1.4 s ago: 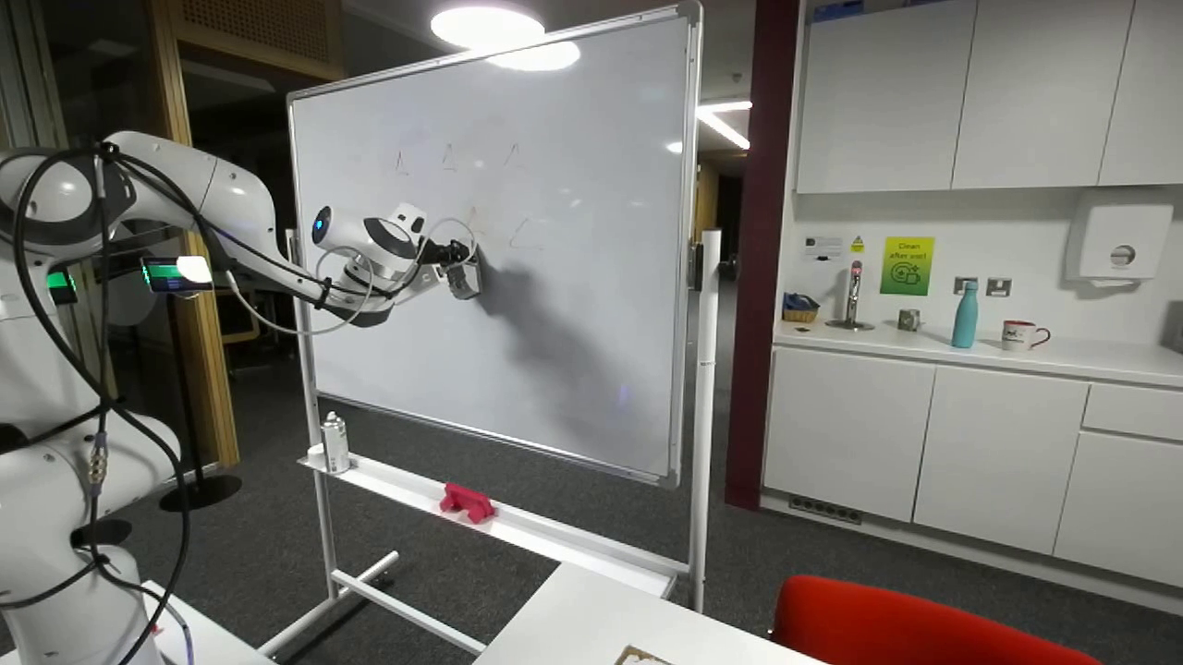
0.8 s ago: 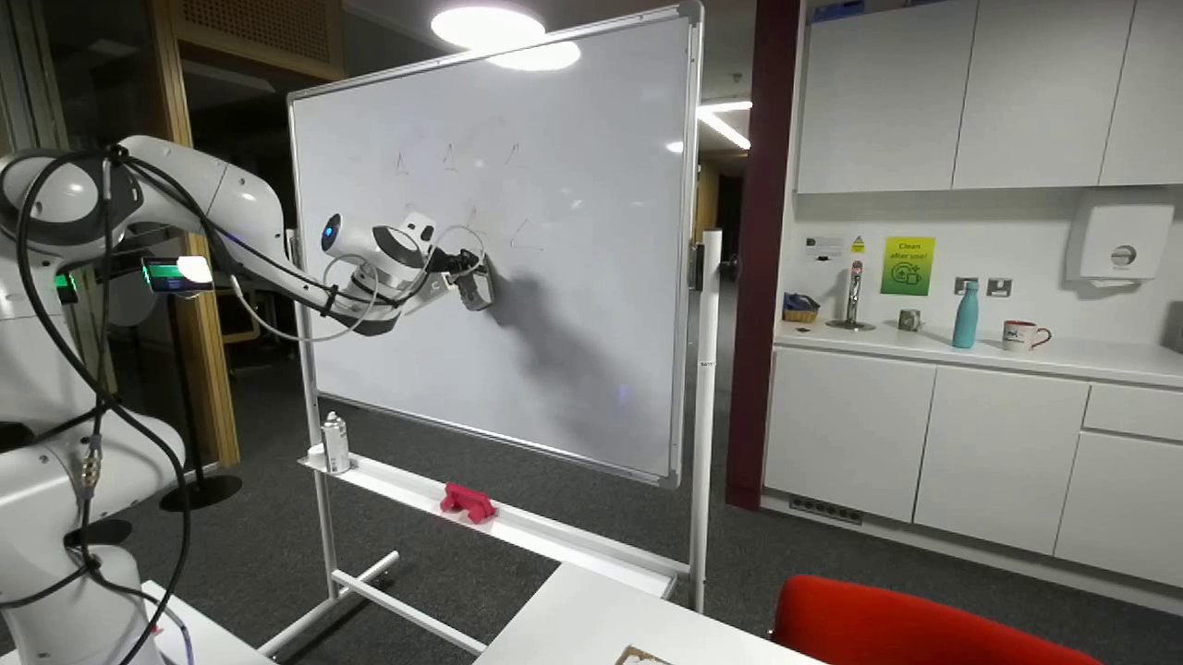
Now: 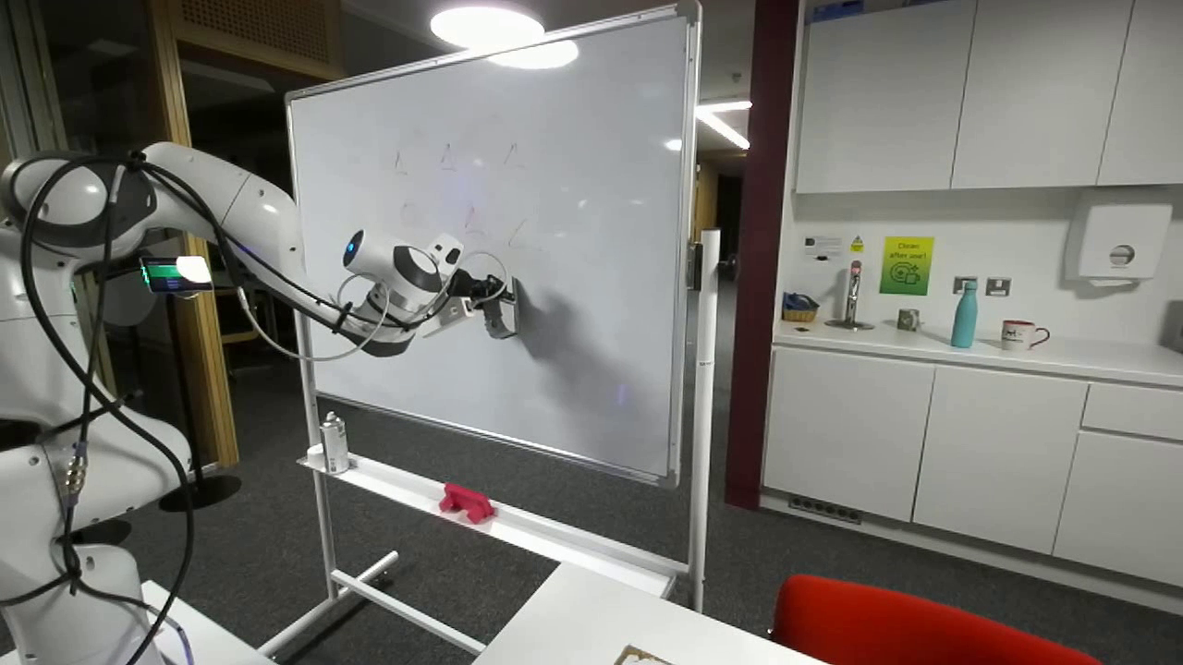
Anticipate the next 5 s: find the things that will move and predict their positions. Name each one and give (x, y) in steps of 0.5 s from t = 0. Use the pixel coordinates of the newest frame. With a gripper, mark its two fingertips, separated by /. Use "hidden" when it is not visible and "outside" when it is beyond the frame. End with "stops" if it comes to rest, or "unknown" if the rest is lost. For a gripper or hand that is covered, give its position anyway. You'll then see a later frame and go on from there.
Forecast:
grey whiteboard eraser: (503, 307) (489, 308) (477, 305) (458, 313) (438, 322) (419, 336) (407, 371) (395, 392) (387, 386) (399, 393) (433, 412)
gripper: (512, 300)/(495, 309) (497, 301)/(481, 311) (483, 298)/(468, 309) (467, 298)/(452, 308) (459, 309)/(443, 317) (421, 323)/(403, 328) (410, 365)/(395, 367) (404, 398)/(390, 396) (400, 382)/(386, 377) (407, 390)/(396, 383) (440, 417)/(435, 403)

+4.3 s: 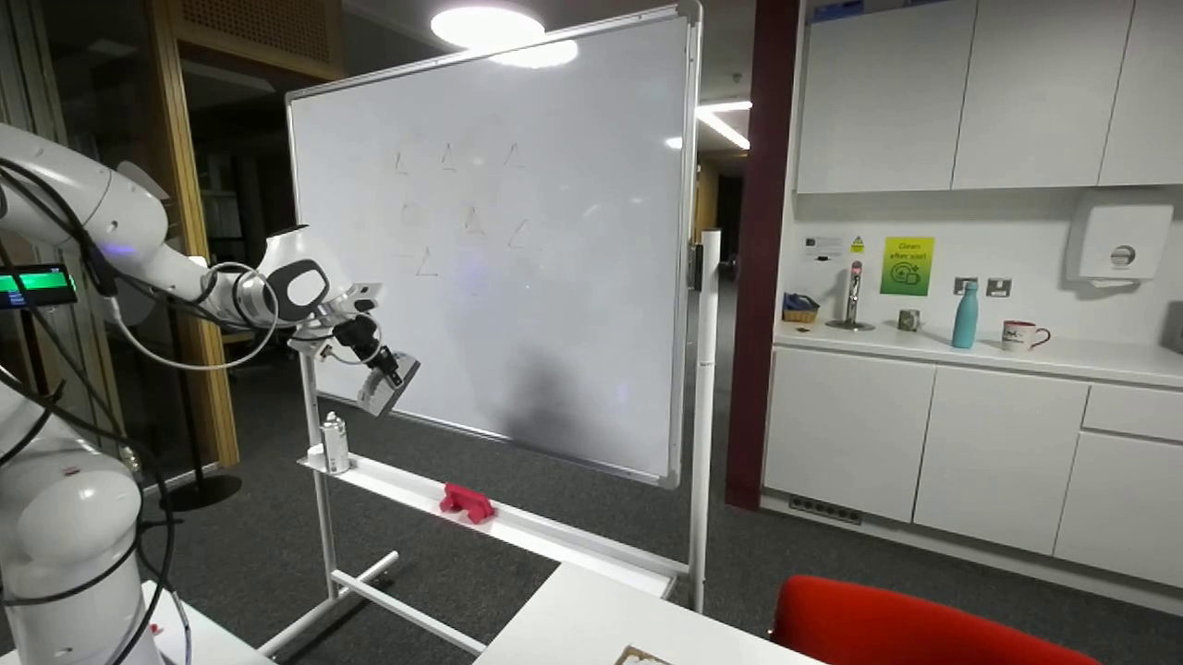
grey whiteboard eraser: (388, 386) (421, 405) (455, 423) (456, 424) (470, 443) (523, 474) (562, 498) (563, 507) (568, 540) (569, 577) (566, 583)
gripper: (400, 384)/(387, 378) (430, 408)/(422, 397) (461, 433)/(458, 416) (461, 432)/(458, 417) (474, 452)/(475, 435) (533, 493)/(539, 474) (566, 508)/(568, 491) (566, 510)/(568, 493) (572, 552)/(574, 533) (575, 587)/(576, 568) (568, 596)/(571, 576)

